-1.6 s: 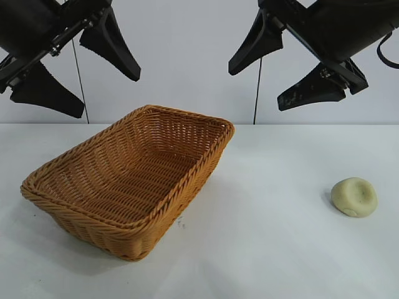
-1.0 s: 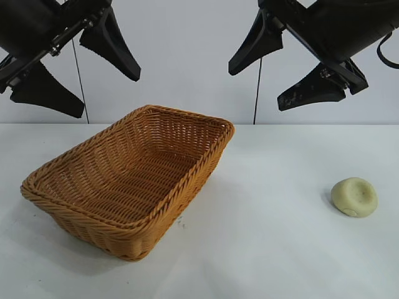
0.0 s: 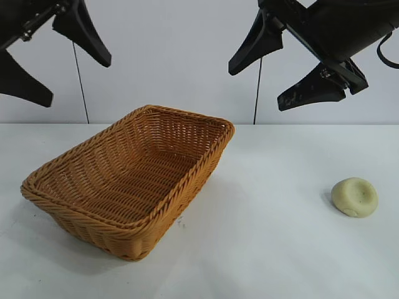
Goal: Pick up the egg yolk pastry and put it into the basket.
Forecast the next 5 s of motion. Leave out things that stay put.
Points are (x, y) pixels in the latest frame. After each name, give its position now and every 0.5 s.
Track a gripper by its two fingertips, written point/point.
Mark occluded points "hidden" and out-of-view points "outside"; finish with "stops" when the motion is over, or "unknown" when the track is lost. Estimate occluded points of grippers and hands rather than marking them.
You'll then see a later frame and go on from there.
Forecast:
brown wicker basket: (128, 181) (128, 181) (128, 181) (129, 180) (130, 179) (135, 178) (153, 172) (172, 166) (173, 176) (172, 186) (172, 187)
left gripper: (51, 104)/(109, 64) (34, 149)/(98, 104) (18, 193)/(86, 143) (31, 214)/(83, 170) (52, 227)/(82, 192) (69, 231)/(82, 207) (68, 199)/(86, 188) (68, 167)/(90, 170) (68, 170)/(92, 176) (70, 178)/(95, 184) (67, 182)/(106, 180)

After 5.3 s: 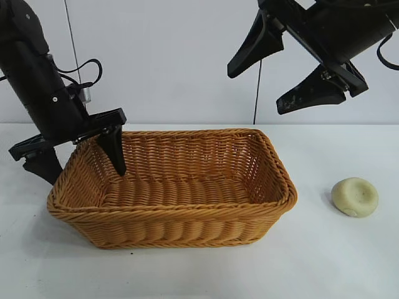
left gripper: (60, 187)/(122, 174) (24, 114)/(86, 109) (0, 103)/(24, 97) outside outside outside outside outside outside outside outside
right gripper: (229, 75)/(279, 110) (229, 77)/(278, 111) (229, 77)/(279, 111) (229, 77)/(279, 111) (229, 77)/(279, 111) (229, 77)/(279, 111) (273, 81)/(324, 105) (319, 85)/(371, 99) (358, 108)/(398, 117) (332, 171)/(388, 179) (332, 197)/(373, 195)

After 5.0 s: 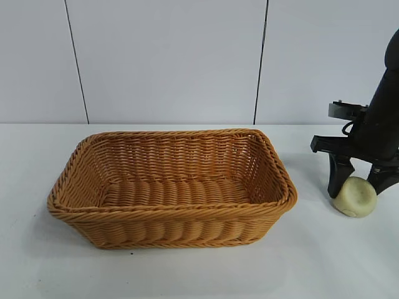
pale yellow egg yolk pastry: (354, 197) (363, 141) (325, 94) (230, 103) (186, 153) (183, 180) (182, 190) stops
right gripper: (332, 197)/(373, 195) (344, 145)/(382, 135) (308, 99)/(344, 85) (213, 107)/(247, 92) (170, 158)/(202, 145) (174, 141)/(213, 132) (183, 85)/(234, 82) (277, 73)/(330, 73) (337, 82)/(391, 83) (374, 141)/(398, 144) outside

